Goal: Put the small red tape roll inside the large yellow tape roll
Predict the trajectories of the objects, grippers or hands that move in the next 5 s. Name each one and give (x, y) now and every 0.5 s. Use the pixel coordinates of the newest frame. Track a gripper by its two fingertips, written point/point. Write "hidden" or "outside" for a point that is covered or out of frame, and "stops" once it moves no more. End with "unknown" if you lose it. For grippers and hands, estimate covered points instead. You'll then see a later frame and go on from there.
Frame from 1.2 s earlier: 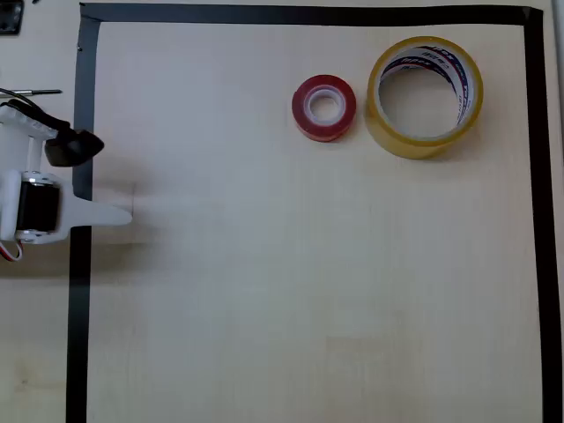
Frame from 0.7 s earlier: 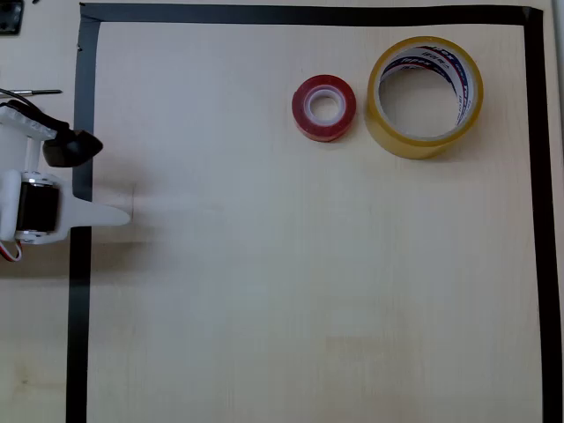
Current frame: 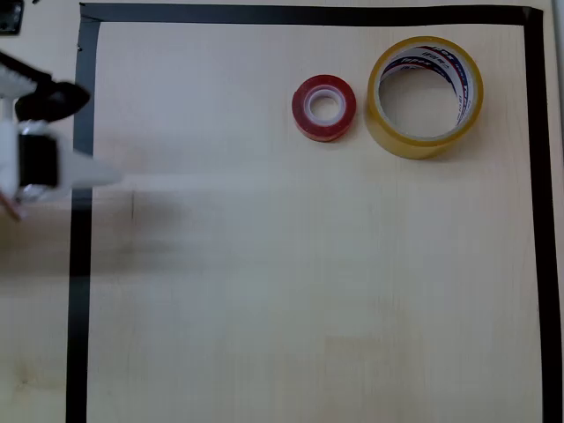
small red tape roll: (324, 108) (324, 108) (324, 108) (324, 108) (324, 108) (321, 107) (319, 102) (333, 79) (364, 57) (401, 66) (428, 76)
gripper: (118, 176)/(118, 176) (190, 110)/(190, 110) (266, 90)/(267, 90) (290, 111)/(315, 105) (295, 118)/(319, 112) (291, 119)/(311, 115) (288, 118)/(298, 116) (301, 88)/(311, 85) (342, 62)/(351, 59) (402, 63)/(411, 60) (415, 88)/(423, 86)

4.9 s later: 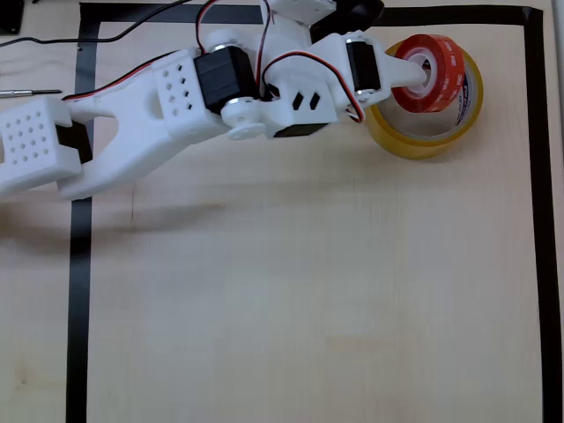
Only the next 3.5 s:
small red tape roll: (427, 73) (431, 84) (430, 87) (424, 107) stops
gripper: (412, 83)/(421, 80) (417, 93)/(426, 91) (417, 93)/(427, 90) (417, 93)/(433, 89) (383, 102)/(383, 102) (309, 100)/(309, 100) (233, 126)/(233, 126) (141, 185)/(141, 185)

